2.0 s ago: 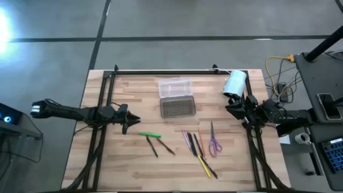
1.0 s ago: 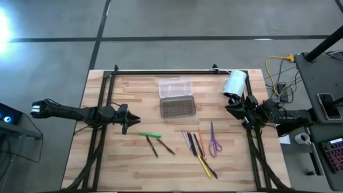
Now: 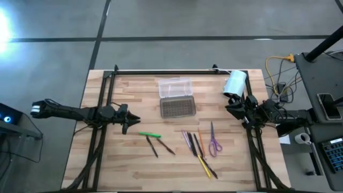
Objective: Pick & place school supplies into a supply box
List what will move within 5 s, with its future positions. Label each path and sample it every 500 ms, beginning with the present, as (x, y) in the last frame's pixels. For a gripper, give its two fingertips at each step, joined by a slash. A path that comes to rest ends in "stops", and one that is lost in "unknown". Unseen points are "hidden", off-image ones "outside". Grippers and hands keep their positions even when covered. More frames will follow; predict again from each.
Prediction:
clear plastic supply box with gray lid: (177, 98) (177, 98) (177, 98) (177, 98) (177, 98) (177, 98) (177, 98) (177, 98) (177, 98) (175, 97) (167, 100)
robot's left gripper: (140, 120)/(140, 122) (141, 119)/(142, 119) (142, 112)/(142, 112) (142, 112)/(142, 112) (142, 112)/(142, 112) (144, 114)/(144, 114) (147, 118)/(148, 119) stops
robot's right gripper: (226, 109)/(225, 107) (224, 100)/(223, 100) (219, 100)/(218, 100) (205, 102)/(205, 101) (199, 104)/(202, 102) (190, 100)/(192, 97) (182, 101)/(182, 96) (178, 98)/(177, 91) (176, 99)/(177, 93) (179, 98)/(180, 96) (167, 100)/(168, 99)

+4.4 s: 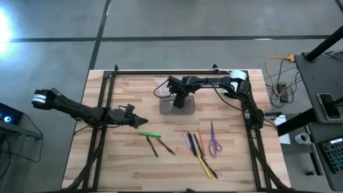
clear plastic supply box with gray lid: (176, 96) (168, 100) (166, 100) (163, 101) (163, 101) (163, 101) (163, 101) (163, 101) (163, 101) (168, 105) (169, 109)
robot's left gripper: (147, 120)/(148, 121) (147, 120)/(148, 121) (147, 120)/(148, 121) (147, 120)/(148, 120) (147, 120)/(148, 120) (144, 123)/(145, 123) (138, 117)/(140, 116) (137, 116)/(139, 115) (140, 111)/(142, 111) (143, 104)/(145, 104) (147, 97)/(149, 97)
robot's right gripper: (179, 98)/(180, 95) (169, 101)/(170, 101) (167, 98)/(170, 96) (184, 95)/(182, 91) (178, 103)/(176, 99) (171, 102)/(170, 97) (182, 97)/(185, 93) (180, 104)/(182, 102) (178, 107)/(179, 105) (173, 118)/(174, 116) (164, 114)/(165, 112)

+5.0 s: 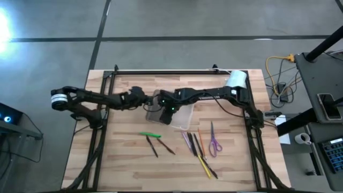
robot's left gripper: (147, 97)/(149, 97) (139, 108)/(141, 107) (142, 120)/(144, 120) (149, 126)/(151, 126) (151, 119)/(153, 119) (147, 113)/(150, 113) (147, 113)/(150, 113) (144, 113)/(147, 114) (143, 113)/(146, 113) stops
robot's right gripper: (164, 114)/(165, 112) (186, 111)/(187, 109) (203, 113)/(204, 111) (203, 115)/(205, 114) (190, 120)/(191, 118) (190, 121)/(191, 119) (198, 95)/(200, 95) (193, 99)/(195, 98) (185, 113)/(187, 112) (200, 114)/(203, 111) (212, 135)/(218, 132)

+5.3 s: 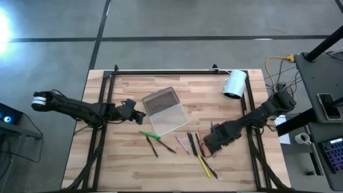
purple scissors: (214, 141) (214, 141) (214, 141) (208, 137) (191, 119) (177, 113) (171, 115) (171, 118) stops
robot's left gripper: (144, 113)/(146, 114) (144, 114)/(146, 115) (144, 114)/(146, 115) (144, 114)/(146, 115) (144, 114)/(146, 115) (141, 110)/(142, 110) (133, 102)/(134, 102) (134, 102)/(135, 102) (134, 106)/(135, 106) stops
robot's right gripper: (219, 148)/(225, 144) (215, 151)/(220, 149) (214, 150)/(218, 148) (215, 144)/(216, 143) (199, 123)/(200, 122) (184, 110)/(184, 109) (179, 117)/(179, 116) (178, 118)/(177, 114) (192, 120)/(194, 114) (202, 133)/(206, 131) (201, 138)/(204, 136)

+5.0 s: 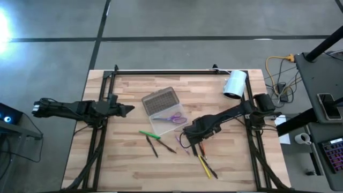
orange pencil: (202, 143) (203, 144) (206, 143) (189, 119) (175, 116) (167, 115) stops
robot's left gripper: (134, 108)/(135, 108) (134, 108)/(135, 108) (134, 108)/(135, 108) (134, 108)/(135, 108) (134, 108)/(135, 108) (134, 108)/(135, 108) (134, 108)/(135, 108) (134, 108)/(135, 108) (136, 112)/(137, 113) (142, 130)/(142, 132) (149, 131)/(149, 135)
robot's right gripper: (201, 138)/(204, 136) (202, 140)/(204, 139) (201, 135)/(201, 135) (177, 114)/(177, 114) (167, 119)/(167, 119) (161, 115)/(161, 115) (161, 113)/(161, 113) (163, 115)/(162, 113) (165, 114)/(164, 110) (180, 119)/(180, 114) (195, 133)/(197, 127)

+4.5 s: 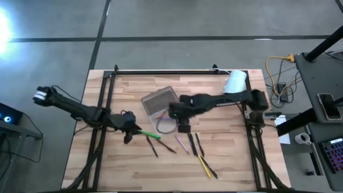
green pen: (150, 135) (150, 135) (150, 135) (149, 135) (149, 134) (159, 124) (169, 113) stops
robot's left gripper: (142, 130)/(142, 132) (149, 131)/(149, 135) (154, 133)/(153, 138) (148, 133)/(148, 135) (147, 134)/(147, 135) (159, 124)/(159, 124) (169, 113)/(169, 113) (166, 110)/(167, 112) (167, 113)/(168, 116) (147, 141)/(145, 145) (152, 143)/(149, 149)
robot's right gripper: (180, 119)/(180, 114) (195, 133)/(197, 127) (203, 137)/(206, 129) (205, 137)/(208, 130) (204, 135)/(207, 128) (205, 128)/(209, 122) (210, 125)/(215, 119) (209, 122)/(213, 117) (209, 122)/(213, 117) (204, 125)/(207, 119) (204, 128)/(208, 122)

